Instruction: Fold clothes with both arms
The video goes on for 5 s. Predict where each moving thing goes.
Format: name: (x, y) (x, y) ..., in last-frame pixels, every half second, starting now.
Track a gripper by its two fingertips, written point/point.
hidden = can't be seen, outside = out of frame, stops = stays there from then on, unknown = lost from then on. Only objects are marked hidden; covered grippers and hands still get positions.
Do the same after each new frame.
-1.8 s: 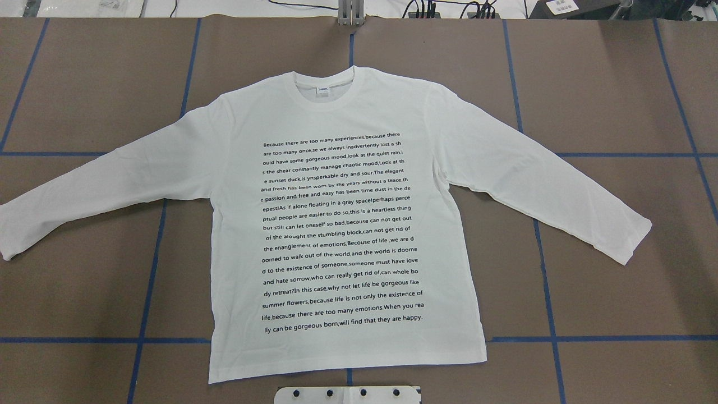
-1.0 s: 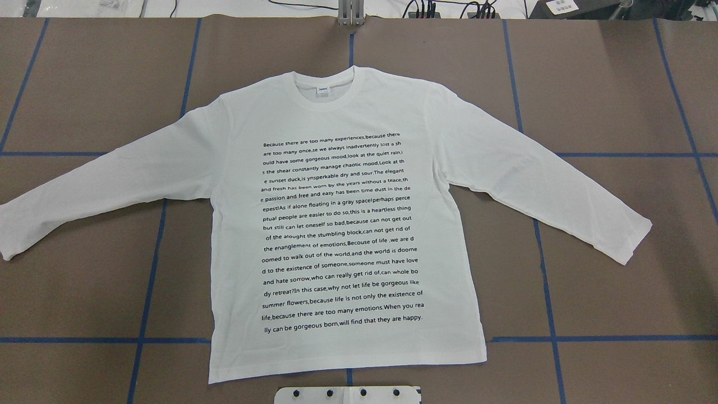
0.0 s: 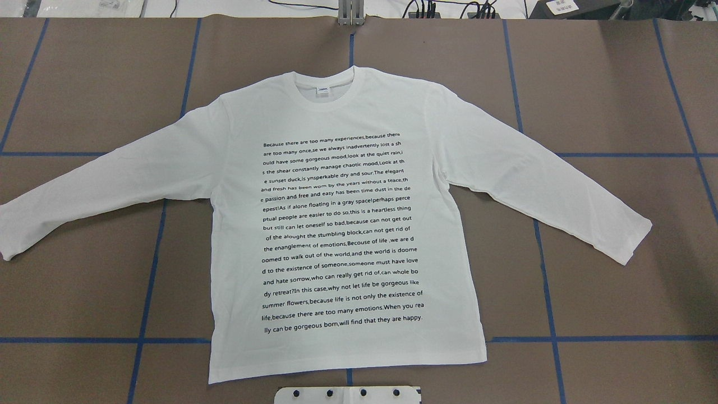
white long-sleeve printed shirt: (333, 215) (333, 215) (333, 215) (333, 215) (333, 215) (334, 215) (332, 214) (322, 214) (312, 214) (308, 217) (306, 220)
robot's right gripper: outside (649, 186)/(686, 183) (629, 214)/(661, 212) (630, 222)/(658, 220) (628, 225)/(652, 223) (634, 217)/(635, 217) (627, 172)/(628, 172) (562, 91)/(562, 91) (424, 44)/(425, 44) (290, 69)/(290, 69) (260, 122)/(261, 122)

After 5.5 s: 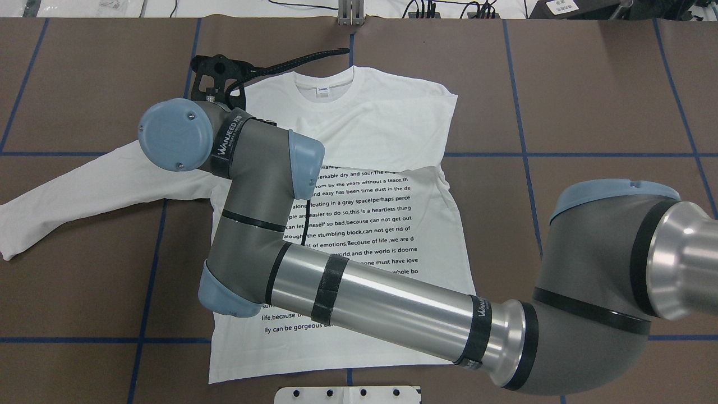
robot's left gripper: outside outside outside outside outside/(7, 214) outside/(15, 238) outside/(23, 250) (1, 228)/(26, 255) (5, 232)/(29, 258) (12, 237)/(27, 253) (25, 241)/(26, 242)
robot's right gripper: (233, 120)/(261, 124) (240, 80)/(287, 89) (336, 50)/(386, 54) (494, 70)/(544, 63) (539, 87)/(589, 76) (547, 93)/(596, 82) stops

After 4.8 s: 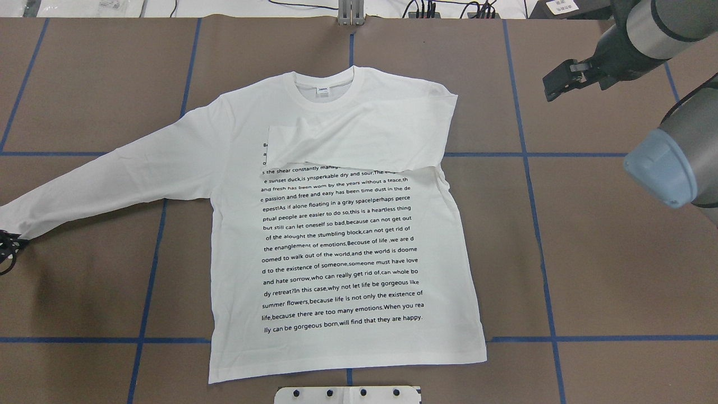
white long-sleeve printed shirt: (306, 220) (309, 219) (312, 218) (315, 217) (322, 217) (329, 219) (336, 223) stops
robot's left gripper: (20, 239)/(27, 247) (25, 237)/(26, 237) (23, 176)/(24, 177) (61, 109)/(62, 109) (139, 46)/(140, 46) (263, 62)/(264, 62) (356, 108)/(357, 108) (374, 146)/(392, 145) (336, 146)/(377, 151) (225, 97)/(259, 113) (162, 78)/(193, 100)
robot's right gripper: (549, 96)/(598, 85) (547, 96)/(597, 85) (547, 95)/(597, 85) (547, 96)/(597, 85) (548, 96)/(598, 86) (549, 97)/(599, 87) (549, 98)/(599, 88) (549, 98)/(599, 88) (511, 102)/(560, 94) (415, 105)/(462, 101) (341, 119)/(381, 116)

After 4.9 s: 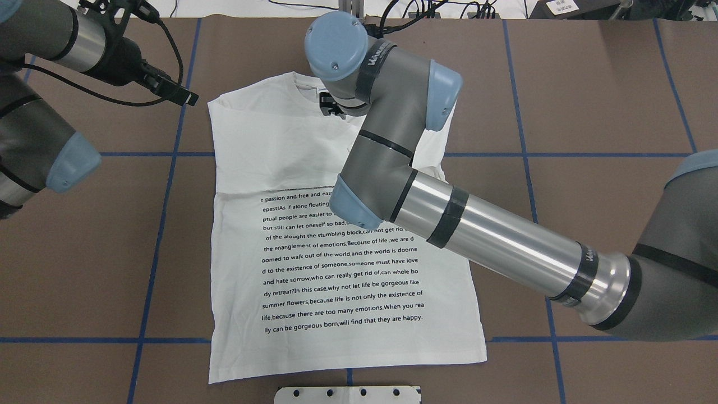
robot's left gripper: (166, 78)/(197, 100) (158, 77)/(189, 100) (158, 77)/(189, 100) (158, 77)/(189, 100) (158, 77)/(189, 99) (159, 77)/(189, 100) (157, 78)/(188, 100) (155, 79)/(186, 102) (154, 87)/(187, 106) (155, 168)/(193, 179) (174, 273)/(216, 276)
robot's right gripper: (348, 114)/(389, 112) (340, 129)/(371, 128) (339, 142)/(365, 140) (343, 146)/(363, 145) (357, 147)/(358, 147) (370, 142)/(371, 142) (421, 136)/(422, 136) (423, 134)/(431, 132) (397, 133)/(436, 128) (443, 192)/(489, 188) (466, 261)/(515, 261)

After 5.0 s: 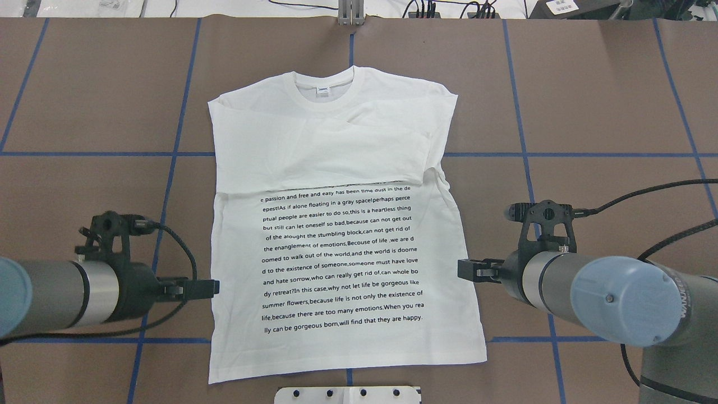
robot's left gripper: (175, 282)/(217, 283) (181, 354)/(227, 352) (196, 370)/(236, 369) (207, 370)/(233, 369) (209, 370)/(231, 369) (211, 370)/(228, 369) (212, 371)/(227, 370) (213, 372)/(225, 372) (218, 372)/(219, 372) (224, 373)/(225, 373) (230, 374)/(231, 374)
robot's right gripper: (466, 263)/(515, 264) (468, 275)/(517, 276) (468, 276)/(517, 277) (467, 276)/(516, 277) (467, 276)/(516, 277) (467, 276)/(516, 277) (467, 277)/(516, 278) (467, 278)/(515, 279) (462, 288)/(510, 289) (452, 312)/(493, 314) (459, 325)/(488, 326)

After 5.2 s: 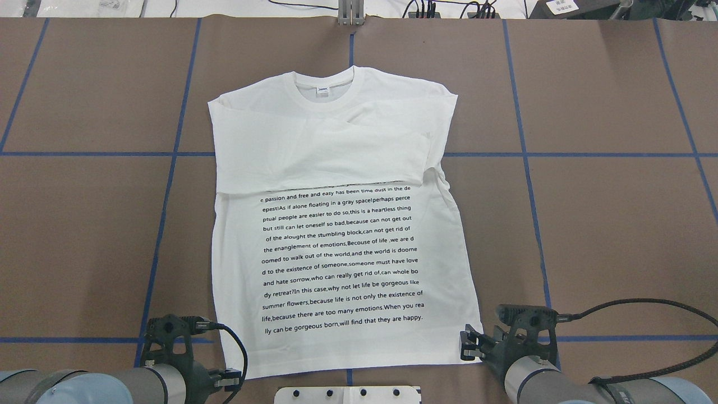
white long-sleeve printed shirt: (339, 226) (339, 226) (339, 226) (339, 226) (339, 226) (344, 230) (346, 263) (342, 241) (336, 197) (335, 184) (335, 178)
robot's left gripper: (231, 374)/(231, 374) (231, 374)/(232, 374) (231, 374)/(232, 374) (231, 374)/(232, 374) (232, 374)/(232, 374) (230, 375)/(230, 375) (181, 393)/(182, 393) (196, 302)/(197, 302) (178, 165)/(179, 165) (193, 111)/(194, 111) (213, 110)/(214, 110)
robot's right gripper: (466, 328)/(493, 330) (469, 342)/(494, 343) (470, 349)/(492, 349) (472, 350)/(490, 350) (476, 351)/(482, 351) (495, 348)/(496, 348) (546, 351)/(548, 351) (525, 276)/(527, 277) (496, 165)/(497, 165) (456, 101)/(458, 101) (447, 101)/(449, 101)

